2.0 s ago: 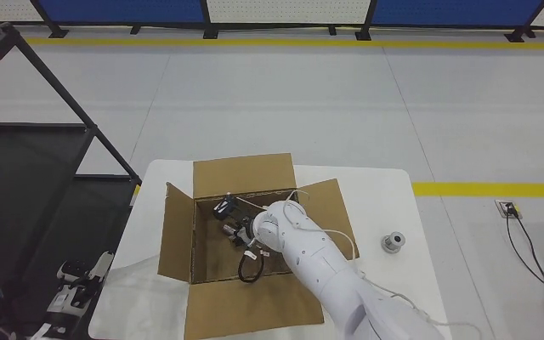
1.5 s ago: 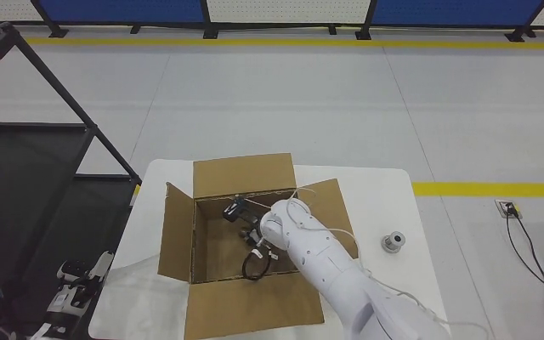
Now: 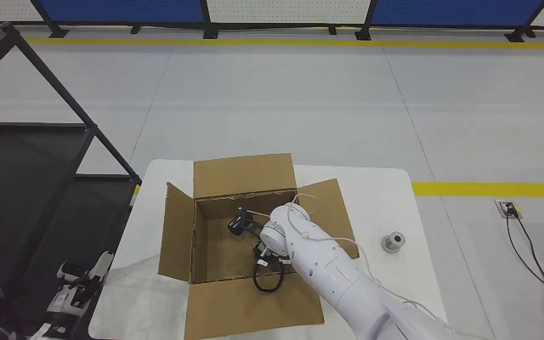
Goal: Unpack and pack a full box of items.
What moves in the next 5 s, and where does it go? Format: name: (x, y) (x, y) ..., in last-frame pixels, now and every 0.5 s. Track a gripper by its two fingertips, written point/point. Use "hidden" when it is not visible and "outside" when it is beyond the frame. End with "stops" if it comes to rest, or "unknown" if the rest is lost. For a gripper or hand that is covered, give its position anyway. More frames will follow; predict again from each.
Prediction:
small metal cylinder: hidden hidden hidden (243, 225) hidden hidden (343, 211) (416, 237) (422, 245) (417, 248) (414, 248)
right gripper: (257, 249)/(266, 240) (256, 251)/(265, 241) (246, 239)/(255, 230) (239, 228)/(248, 219) (242, 221)/(253, 213) (261, 209)/(274, 203) (333, 212)/(348, 208) (405, 235)/(421, 234) (412, 244)/(428, 243) (410, 249)/(425, 247) (406, 249)/(422, 247)

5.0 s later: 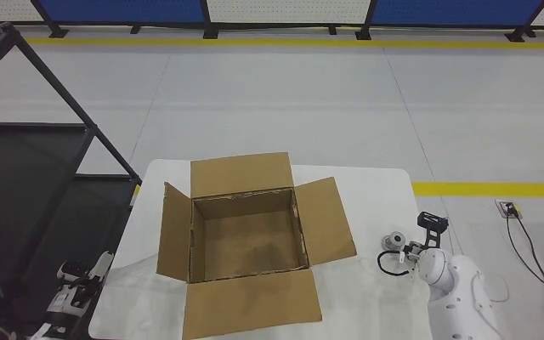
left gripper: (78, 264)/(110, 252) (78, 264)/(110, 252) (78, 264)/(110, 252) (78, 264)/(110, 252) (78, 264)/(110, 252) (78, 264)/(110, 252) (78, 264)/(110, 252) (80, 263)/(113, 253) (98, 259)/(136, 260) (127, 255)/(171, 272) (122, 246)/(170, 265)
right gripper: (406, 249)/(422, 247) (405, 249)/(421, 247) (404, 249)/(420, 246) (403, 248)/(420, 246) (401, 248)/(421, 244) (397, 246)/(421, 242) (385, 236)/(414, 234) (373, 231)/(411, 231) (367, 236)/(404, 232) (361, 243)/(393, 233) (351, 245)/(380, 232)

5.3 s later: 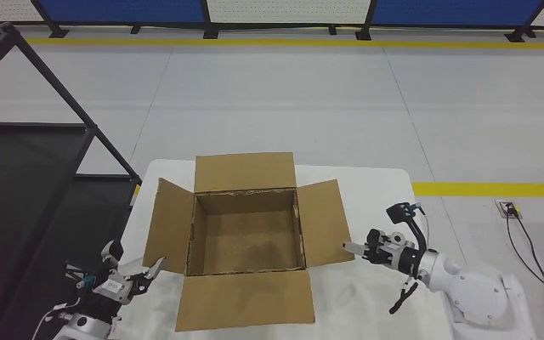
left gripper: (114, 241)/(164, 258) (107, 235)/(160, 250) (97, 243)/(144, 257) (88, 248)/(132, 262) stops
right gripper: (343, 246)/(372, 231) (342, 246)/(371, 230) (363, 246)/(398, 233) (381, 246)/(419, 235) (381, 243)/(415, 233) (381, 242)/(411, 232) (382, 243)/(407, 232) (383, 242)/(406, 232) (389, 247)/(412, 237) (399, 254)/(419, 243) (403, 252)/(418, 243)

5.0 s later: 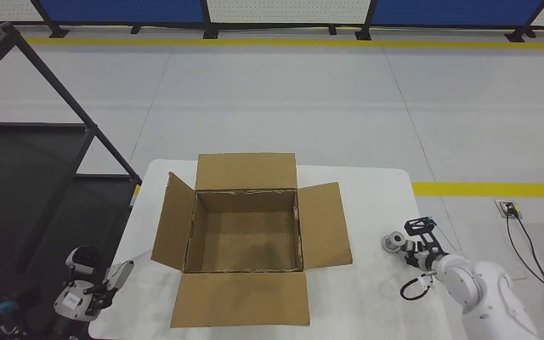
small metal cylinder: (409, 247) (412, 241) (402, 222) (347, 212) (311, 210) (283, 210) (269, 217) (261, 235) hidden hidden hidden
right gripper: (403, 252)/(418, 243) (406, 246)/(420, 239) (395, 229)/(411, 220) (341, 220)/(355, 209) (306, 219)/(319, 207) (278, 219)/(290, 207) (264, 225)/(275, 214) (256, 241)/(266, 231) (253, 244)/(264, 235) (253, 243)/(265, 234) (247, 244)/(267, 228)

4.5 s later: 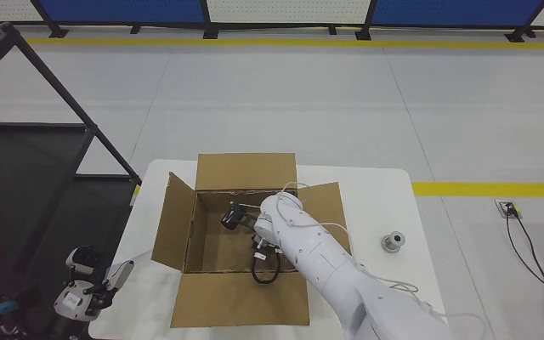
flanged metal bearing: (393, 242) (393, 242) (393, 242) (393, 242) (393, 242) (393, 242) hidden (393, 242) (393, 242) (378, 209) (339, 200)
right gripper: (253, 243)/(265, 234) (247, 244)/(267, 228) (239, 245)/(264, 219) (224, 244)/(242, 203) (221, 244)/(237, 198) (241, 237)/(264, 194) (321, 209)/(361, 186) (381, 235)/(414, 227) (382, 240)/(406, 233) (370, 209)/(387, 202) (332, 202)/(347, 193)

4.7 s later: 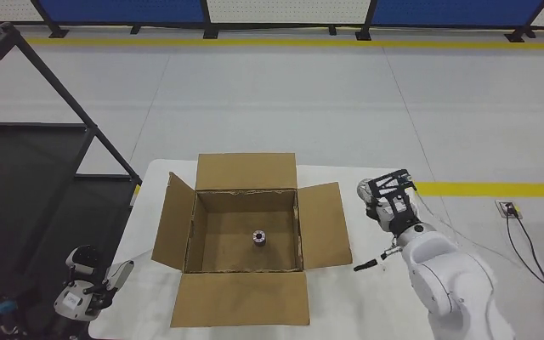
flanged metal bearing: (368, 190) (320, 207) (272, 224) (231, 237) (221, 237) (215, 236) (215, 236) (215, 236) (215, 236) hidden hidden
left gripper: (88, 247)/(132, 262) (76, 253)/(117, 264) (63, 259)/(103, 266) (53, 264)/(92, 268) (53, 264)/(93, 268) (67, 261)/(107, 268) (103, 253)/(143, 269) (136, 247)/(175, 269) (175, 245)/(214, 275) (203, 246)/(239, 280) (210, 247)/(244, 281)
right gripper: (360, 191)/(377, 183) (312, 210)/(326, 199) (264, 228)/(275, 216) (224, 243)/(233, 226) (214, 244)/(226, 215) (210, 249)/(224, 206) (219, 256)/(237, 201) (246, 240)/(272, 189) (306, 218)/(335, 186) (336, 218)/(364, 197) (328, 222)/(350, 202)

